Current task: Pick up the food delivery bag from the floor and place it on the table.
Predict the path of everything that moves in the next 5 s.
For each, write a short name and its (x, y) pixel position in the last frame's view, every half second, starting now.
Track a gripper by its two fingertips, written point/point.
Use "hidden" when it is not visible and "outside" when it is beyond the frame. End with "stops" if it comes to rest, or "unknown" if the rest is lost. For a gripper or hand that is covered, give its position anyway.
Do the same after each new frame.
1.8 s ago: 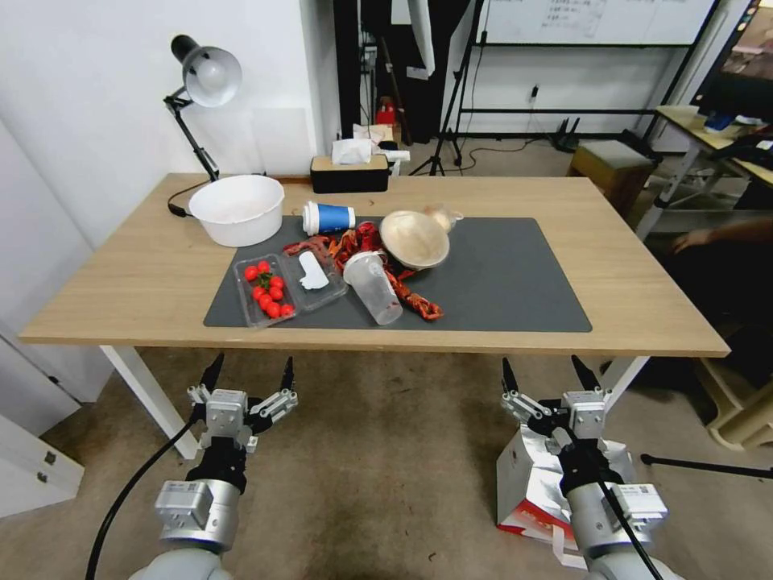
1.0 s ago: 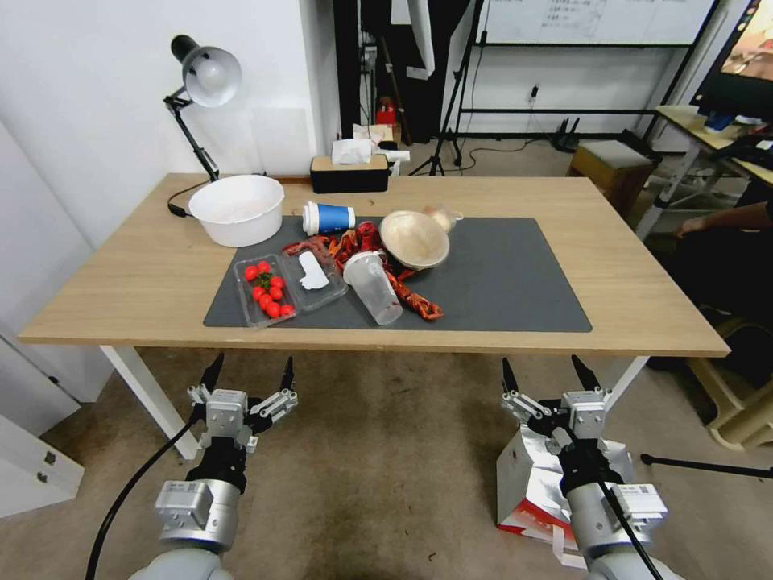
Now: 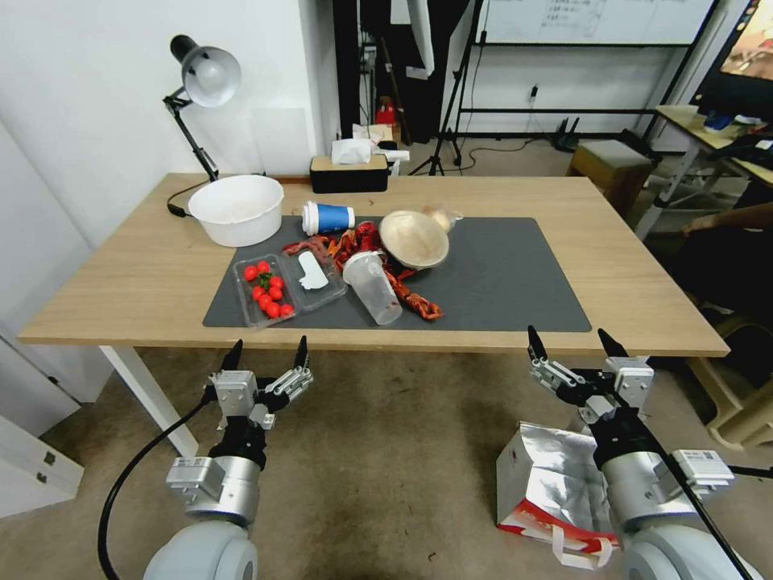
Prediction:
red and white food delivery bag: (563, 489) (563, 489) (564, 488) (568, 485) (570, 482) (573, 479) (577, 477) (580, 473) (584, 470) (587, 467) (592, 464)

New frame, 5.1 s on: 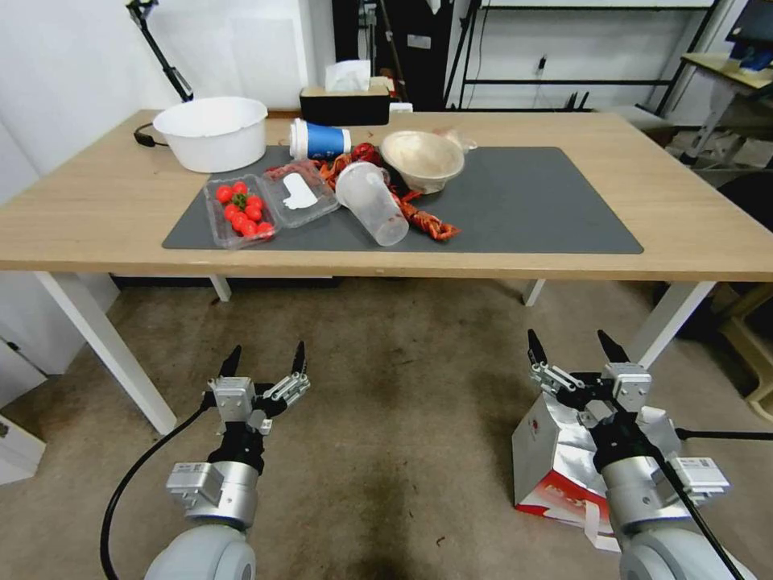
red and white food delivery bag: (593, 463) (598, 459) (604, 455) (610, 450) (615, 446) (621, 442) (627, 437) (632, 432) (638, 428) stops

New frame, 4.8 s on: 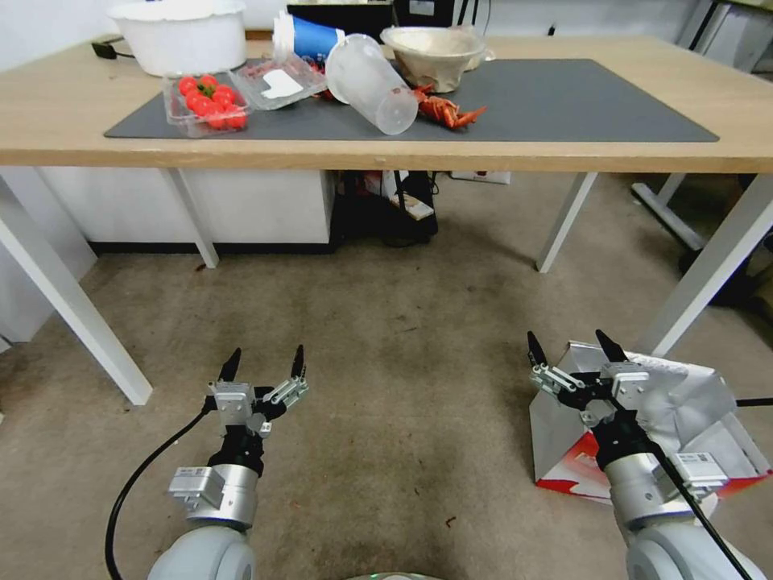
red and white food delivery bag: (639, 428) (639, 428) (639, 428) (639, 428) (639, 428) (639, 428) (639, 428) (640, 430) (643, 433) (625, 444) (588, 457)
robot's right gripper: (597, 332)/(531, 334) (593, 324)/(542, 347) (608, 314)/(576, 352) (625, 326)/(603, 365) (612, 323)/(594, 364) (589, 333)/(579, 375) (579, 337)/(572, 376) (574, 354)/(569, 377) (575, 367)/(574, 371) (563, 363)/(563, 363) (523, 366)/(523, 366)

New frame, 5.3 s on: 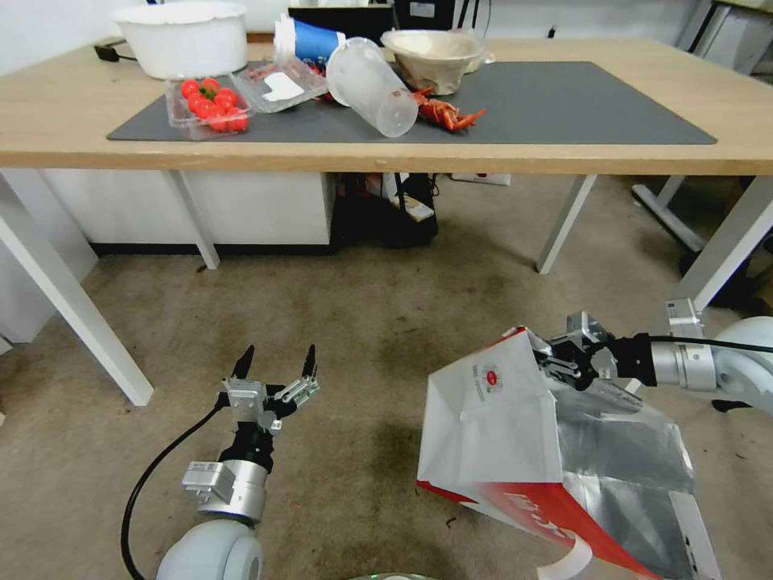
red and white food delivery bag: (563, 465) (562, 470) (560, 474) (563, 476) (564, 477) (564, 477) (564, 478) (561, 481) (552, 486) (548, 487) (545, 489)
robot's right gripper: (501, 359)/(501, 359) (502, 364)/(502, 364) (502, 367)/(502, 367) (502, 369)/(502, 369) (503, 370)/(503, 370) (503, 370)/(503, 370) (503, 371)/(503, 371) (502, 372)/(502, 373) (494, 376)/(494, 376) (490, 377)/(490, 378) (488, 379)/(488, 380)

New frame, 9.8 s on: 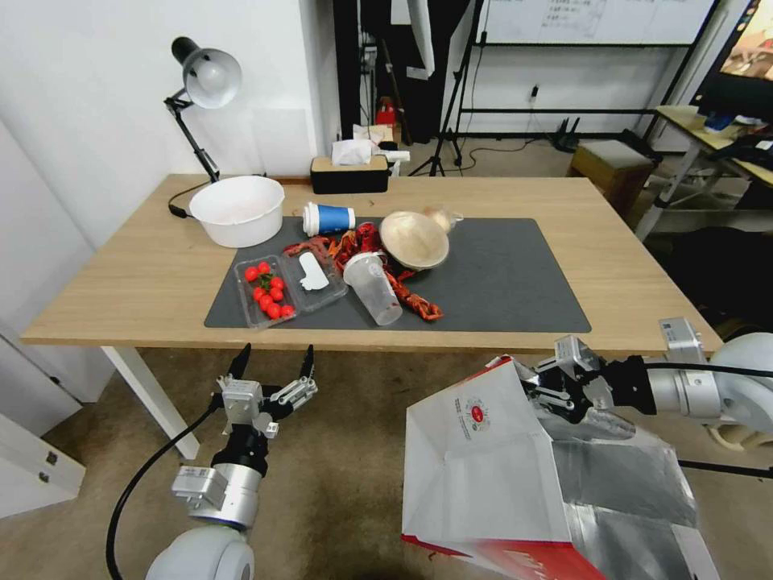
red and white food delivery bag: (551, 500) (548, 498) (533, 484) (507, 454) (493, 345) (523, 233) (557, 220) (579, 231) (585, 240) stops
robot's right gripper: (489, 391)/(489, 391) (487, 390)/(487, 390) (481, 381)/(481, 381) (463, 336)/(463, 337) (483, 216)/(483, 217) (568, 91)/(567, 91) (653, 95)/(653, 95) (650, 134)/(649, 134) (653, 151)/(653, 151) (656, 160)/(655, 160) (660, 162)/(660, 162)

